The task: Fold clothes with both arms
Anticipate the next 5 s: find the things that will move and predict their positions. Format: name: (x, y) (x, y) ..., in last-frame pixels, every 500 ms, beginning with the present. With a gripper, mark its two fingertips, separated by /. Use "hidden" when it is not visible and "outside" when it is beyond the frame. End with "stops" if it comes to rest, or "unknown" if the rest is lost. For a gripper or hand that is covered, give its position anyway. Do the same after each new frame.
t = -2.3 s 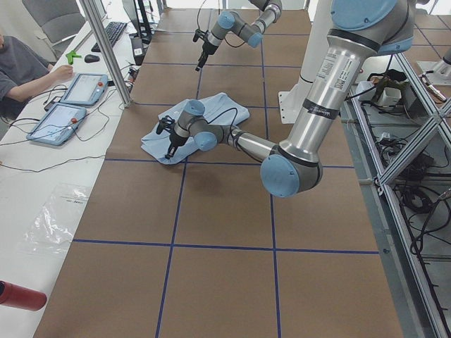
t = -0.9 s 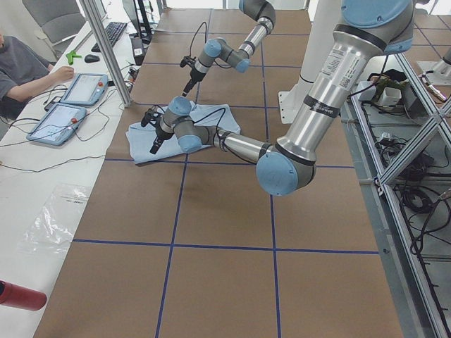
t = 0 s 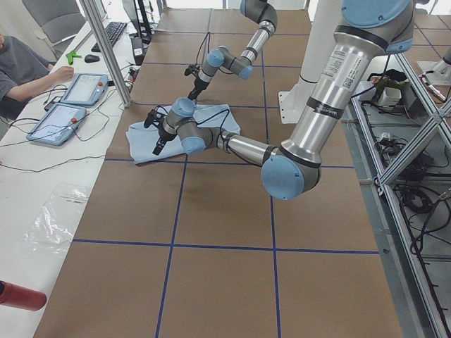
light blue shirt: (179, 132) (179, 132) (179, 132) (184, 127) (192, 119) (200, 111) stops
robot's left gripper: (155, 153)/(163, 139) (155, 153)/(163, 139) (155, 154)/(163, 140) (155, 155)/(163, 141) (156, 155)/(163, 141) (156, 154)/(164, 140) (156, 154)/(164, 140) (166, 156)/(174, 141) (177, 160)/(186, 145) stops
robot's right gripper: (189, 104)/(194, 99) (188, 105)/(193, 101) (188, 107)/(193, 103) (189, 105)/(189, 104) (196, 97)/(196, 96) (211, 87)/(212, 86) (211, 86)/(214, 82) (210, 88)/(212, 79) (221, 104)/(219, 93) (230, 107)/(225, 95) (236, 108)/(231, 96)

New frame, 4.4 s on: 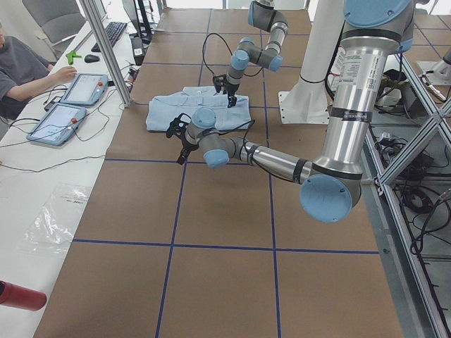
robot's right gripper: (229, 108)/(224, 96) (235, 108)/(230, 96) (237, 108)/(232, 96) (238, 105)/(233, 93) (240, 101)/(234, 89) (239, 102)/(234, 93) (238, 101)/(237, 100) (237, 100)/(237, 99) (236, 88)/(236, 88) (239, 90)/(239, 89) (236, 91)/(237, 85)

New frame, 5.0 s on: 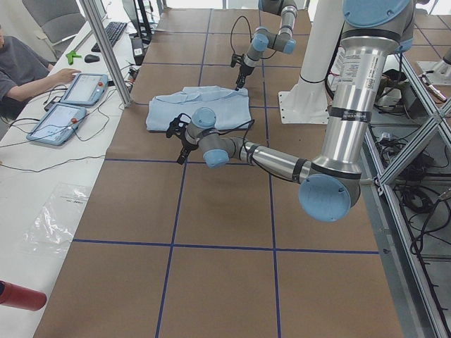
robot's right gripper: (236, 91)/(237, 85) (232, 96)/(232, 86) (233, 98)/(230, 87) (233, 97)/(228, 85) (226, 92)/(222, 80) (222, 85)/(218, 73) (223, 84)/(220, 73) (220, 95)/(217, 83) (222, 98)/(219, 86) (219, 95)/(215, 83) (212, 85)/(208, 73)

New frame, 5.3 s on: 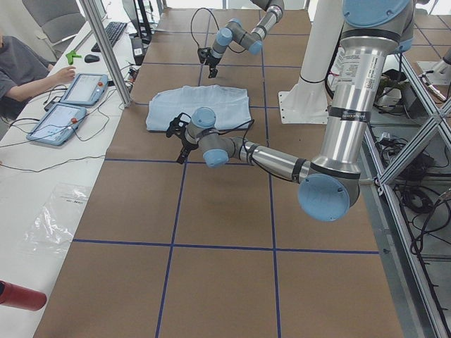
robot's left gripper: (180, 161)/(189, 146) (185, 149)/(191, 132) (214, 132)/(215, 116) (233, 127)/(232, 112) (238, 128)/(237, 114) (242, 128)/(242, 116) (244, 128)/(244, 117) (245, 130)/(244, 119) (246, 129)/(246, 120) (247, 128)/(247, 121) (246, 124)/(246, 124)

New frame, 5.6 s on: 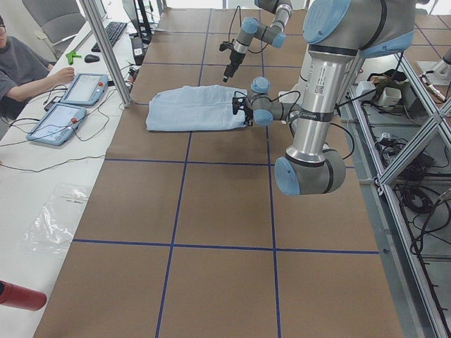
light blue shirt: (199, 109) (199, 109) (199, 109) (199, 109) (199, 109) (199, 109) (199, 109) (199, 108) (200, 107) (208, 106) (216, 106)
robot's left gripper: (245, 124)/(245, 124) (245, 124)/(245, 123) (245, 123)/(245, 123) (245, 123)/(245, 123) (245, 123)/(245, 123) (245, 123)/(245, 123) (245, 123)/(245, 123) (245, 122)/(245, 122) (246, 114)/(246, 114) (255, 97)/(255, 97) (260, 90)/(260, 90)
robot's right gripper: (225, 83)/(230, 78) (238, 91)/(245, 88) (242, 98)/(250, 95) (242, 101)/(250, 97) (243, 102)/(250, 98) (242, 103)/(249, 100) (242, 103)/(247, 101) (243, 102)/(243, 102) (242, 96)/(242, 96) (254, 80)/(255, 80) (254, 72)/(255, 72)

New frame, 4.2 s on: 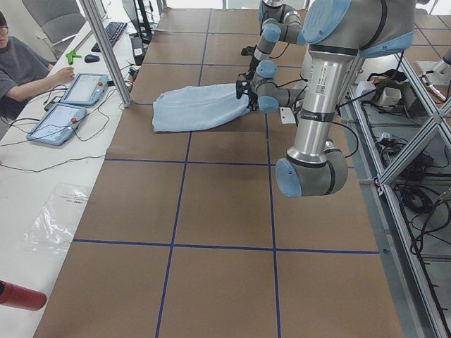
light blue shirt: (201, 107) (215, 106) (214, 107) (209, 108) (204, 110) (203, 111) stops
robot's left gripper: (249, 108)/(249, 108) (261, 90)/(261, 90) (250, 92)/(250, 92) (216, 97)/(216, 97) (185, 105)/(185, 105) (173, 119)/(173, 119) (170, 125)/(171, 123) (169, 129)/(172, 118) stops
robot's right gripper: (246, 89)/(247, 89) (257, 74)/(258, 74) (246, 74)/(246, 74) (219, 81)/(219, 81) (195, 89)/(195, 89) (185, 93)/(185, 93) (180, 96)/(182, 94) (176, 95)/(183, 88) (183, 98)/(188, 89) (191, 96)/(194, 89) (197, 100)/(198, 94)

